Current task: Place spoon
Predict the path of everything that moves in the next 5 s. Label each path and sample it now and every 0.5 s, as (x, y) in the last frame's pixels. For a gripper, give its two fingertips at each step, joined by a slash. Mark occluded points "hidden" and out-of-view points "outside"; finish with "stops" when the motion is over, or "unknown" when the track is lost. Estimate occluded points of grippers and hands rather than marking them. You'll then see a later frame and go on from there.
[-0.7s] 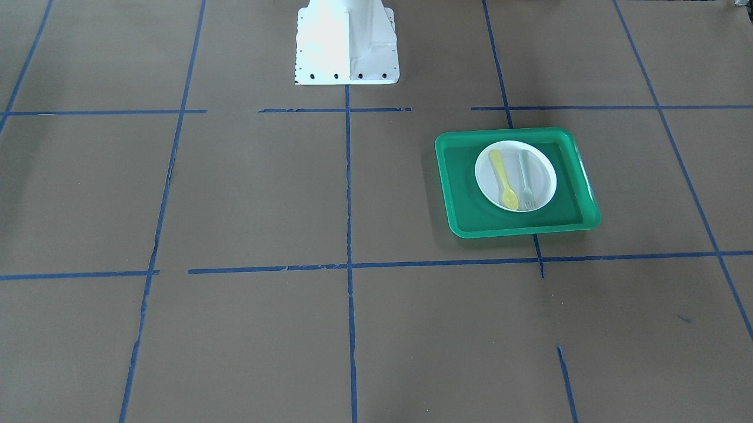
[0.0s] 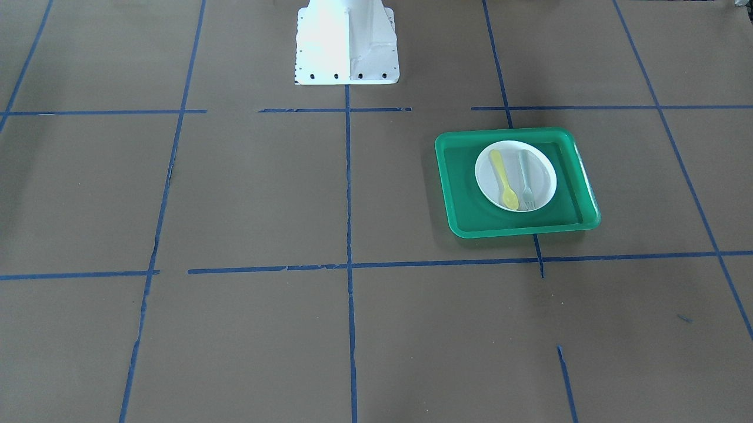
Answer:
yellow plastic spoon: (505, 182) (505, 182) (505, 182) (505, 182) (505, 182) (505, 182) (502, 182) (489, 184) (476, 186) (465, 188) (463, 191)
robot's left gripper: outside (752, 155)/(704, 148) (621, 174)/(579, 169) (541, 174)/(507, 173) (521, 179)/(497, 179) (514, 180)/(494, 180) (512, 180)/(494, 180) (506, 178)/(500, 178) (482, 175)/(475, 175) (468, 185)/(459, 185) (486, 179)/(451, 182)

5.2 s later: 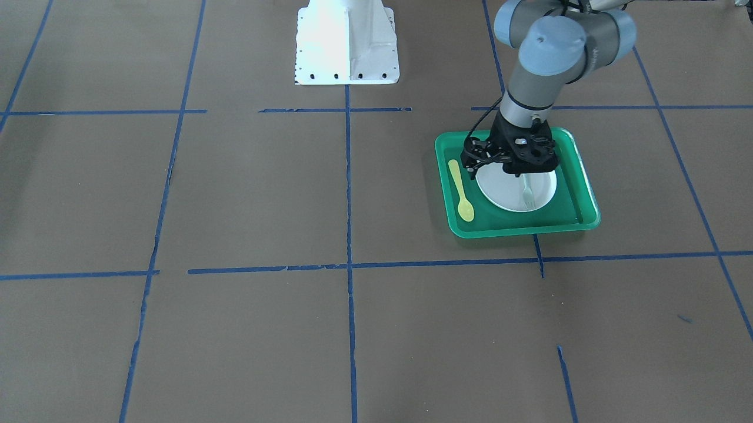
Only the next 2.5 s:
robot's left gripper: (514, 176)/(473, 178) (668, 180)/(617, 179) outside outside outside outside

